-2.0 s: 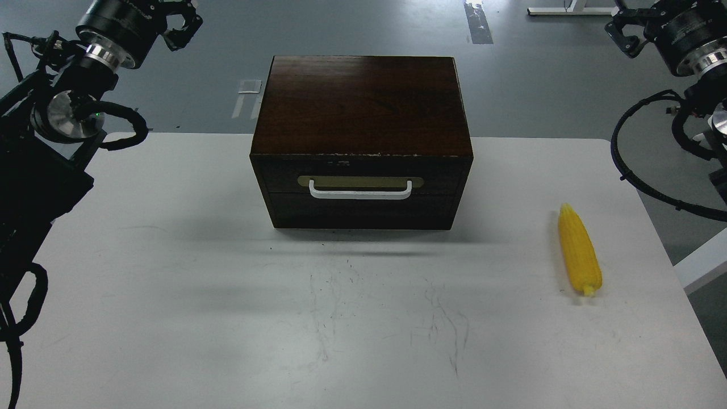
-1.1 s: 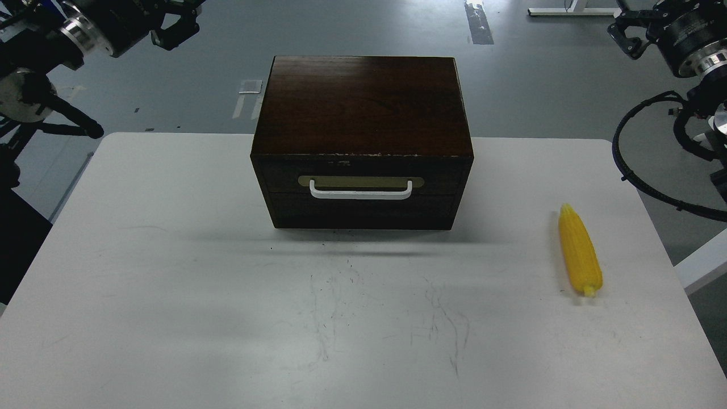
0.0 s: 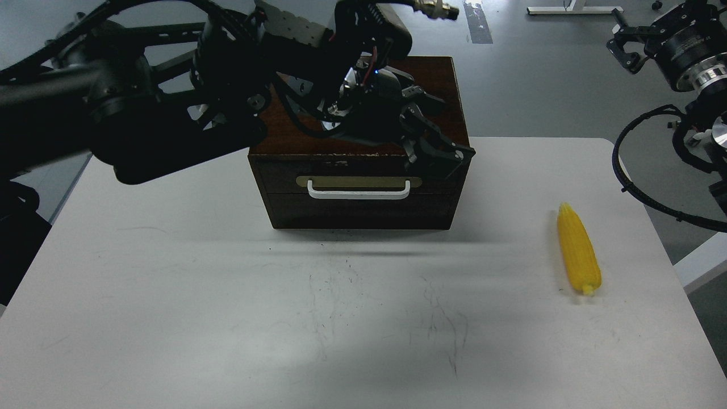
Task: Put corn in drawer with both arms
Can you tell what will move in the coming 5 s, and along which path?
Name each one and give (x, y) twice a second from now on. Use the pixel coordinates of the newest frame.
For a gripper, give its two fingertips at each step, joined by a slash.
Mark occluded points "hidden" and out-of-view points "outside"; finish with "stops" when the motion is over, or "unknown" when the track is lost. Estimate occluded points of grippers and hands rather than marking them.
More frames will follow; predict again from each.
wooden drawer with white handle: (361, 173) (361, 173) (361, 173) (361, 173) (361, 173) (361, 174) (361, 175) (361, 177) (361, 183) (361, 189) (361, 196)
robot's left gripper: (459, 172)/(438, 126) (404, 222)/(399, 175) (381, 226)/(376, 180) (372, 232)/(366, 188) (365, 230)/(358, 190) (358, 228)/(354, 201) (357, 229)/(354, 203) (359, 232)/(356, 207) (364, 246)/(363, 220) (372, 256)/(372, 229) (374, 270)/(375, 242)
robot's right gripper: outside/(619, 11) outside/(618, 11) (666, 19)/(610, 60) (652, 32)/(599, 73) (653, 33)/(601, 73) (655, 31)/(602, 71) stops

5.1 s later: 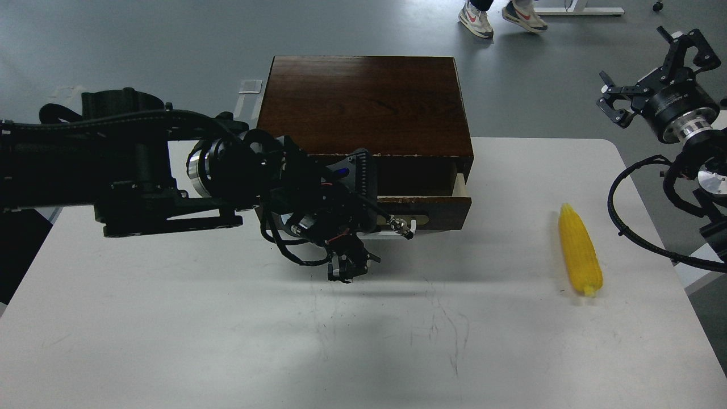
yellow corn cob: (579, 250) (579, 250) (579, 250) (579, 250) (579, 250) (579, 250) (577, 250) (575, 250) (555, 182) (488, 57) (357, 118)
robot's left gripper: (374, 273)/(375, 245) (381, 284)/(383, 254) (403, 275)/(403, 216) (458, 57)/(422, 76) outside outside outside outside outside outside outside
robot's right gripper: (659, 33)/(606, 73) (660, 33)/(607, 73) (664, 33)/(611, 74) outside/(643, 50) (575, 66)/(605, 94) (571, 178)/(615, 181) (574, 224)/(611, 227) (564, 248)/(579, 250) (562, 188)/(564, 188) (447, 49)/(449, 47) (378, 129)/(378, 129)

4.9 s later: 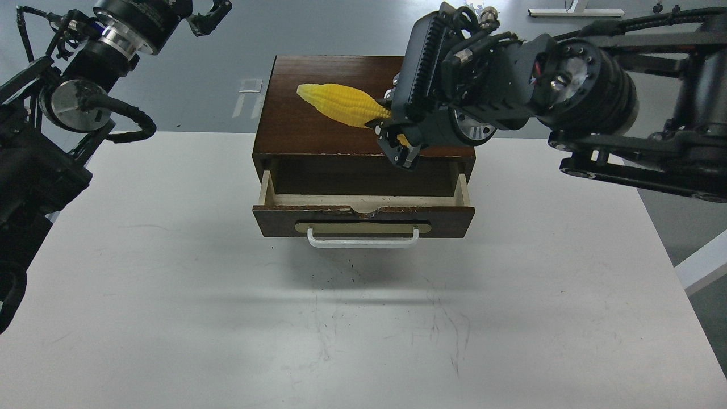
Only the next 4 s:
yellow corn cob: (354, 111) (376, 169) (381, 178) (383, 175) (382, 177) (373, 191) (372, 195) stops
robot's right gripper: (377, 122)/(377, 122) (398, 177)/(398, 176) (399, 191)/(401, 175) (399, 193)/(403, 167) (399, 197)/(404, 164) (396, 201)/(403, 155) (354, 104)/(394, 63) outside outside

